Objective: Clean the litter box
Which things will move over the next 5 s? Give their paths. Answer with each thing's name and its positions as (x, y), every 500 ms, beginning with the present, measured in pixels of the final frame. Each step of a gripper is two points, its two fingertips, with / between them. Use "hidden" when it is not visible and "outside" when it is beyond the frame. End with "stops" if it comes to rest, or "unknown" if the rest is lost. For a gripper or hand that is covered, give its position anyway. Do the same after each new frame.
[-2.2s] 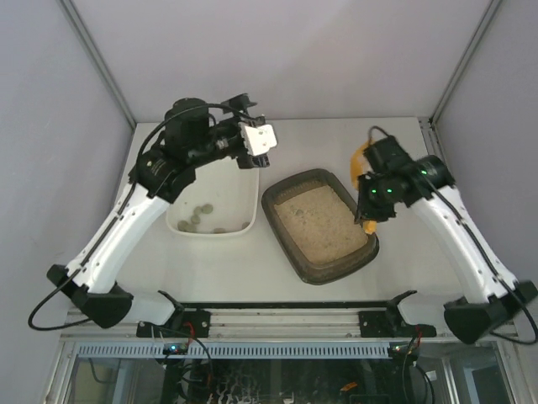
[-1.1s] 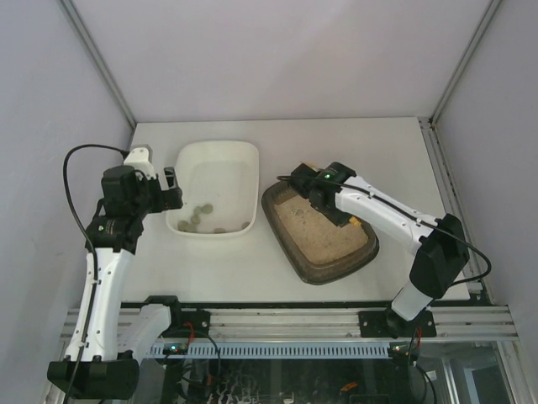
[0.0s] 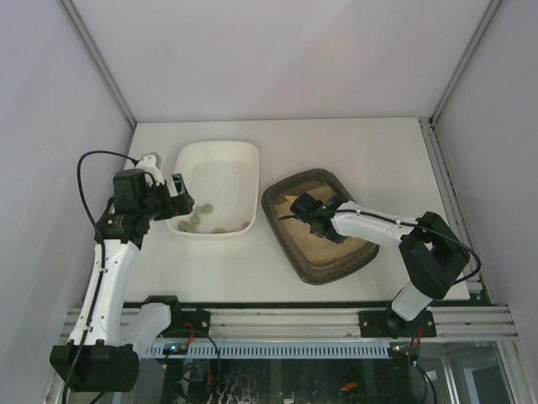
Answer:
orange slotted litter scoop: (312, 213) (311, 215) (318, 211) (325, 208) (318, 216) (311, 214) (310, 216) (313, 215) (319, 208) (330, 195) (333, 194)
grey litter clump: hidden hidden hidden (299, 212) hidden hidden hidden (296, 212) (303, 203) (318, 187) (322, 187)
robot's right gripper: (348, 232)/(350, 228) (344, 238)/(345, 235) (347, 231)/(349, 228) (356, 234)/(358, 230) (344, 248)/(347, 245) (335, 248)/(338, 245) (327, 254)/(330, 252) (324, 253)/(327, 252) (325, 252)/(327, 251) (326, 237)/(328, 236) (321, 234)/(324, 233)

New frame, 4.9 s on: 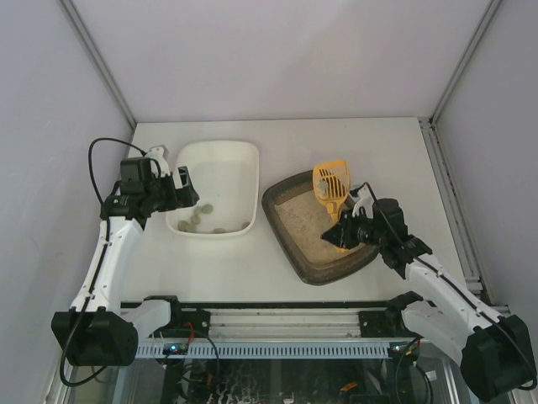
orange slotted litter scoop: (334, 194) (331, 198) (330, 213) (329, 213) (329, 210) (324, 207) (296, 165) (249, 167) (231, 180) (253, 184) (311, 194)
grey litter clump: (323, 187) (319, 191) (319, 205) (320, 205) (322, 203) (314, 201) (286, 160) hidden hidden hidden (233, 231)
robot's left gripper: (169, 201)/(197, 196) (169, 201)/(197, 196) (170, 201)/(197, 196) (172, 202)/(199, 197) (181, 201)/(207, 203) (169, 193)/(196, 194) (154, 186)/(184, 186) (110, 194)/(143, 186) (109, 206)/(142, 197) (112, 212)/(145, 204) (123, 209)/(154, 201)
robot's right gripper: (322, 235)/(325, 234) (315, 239)/(317, 239) (311, 251)/(312, 253) (309, 245)/(310, 247) (305, 243)/(305, 245) (302, 239)/(302, 240) (279, 200)/(280, 201) (230, 198)/(234, 197) (254, 211)/(257, 209) (259, 206)/(262, 204) (320, 227)/(323, 227)

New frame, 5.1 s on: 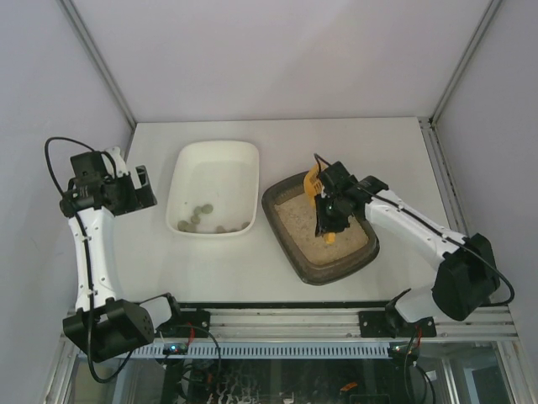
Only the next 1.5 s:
orange slotted litter scoop: (320, 195) (310, 220) (308, 224) (308, 224)
robot's right gripper: (318, 235)/(322, 234) (309, 259)/(313, 259) (310, 238)/(338, 234) (332, 187)/(366, 190)

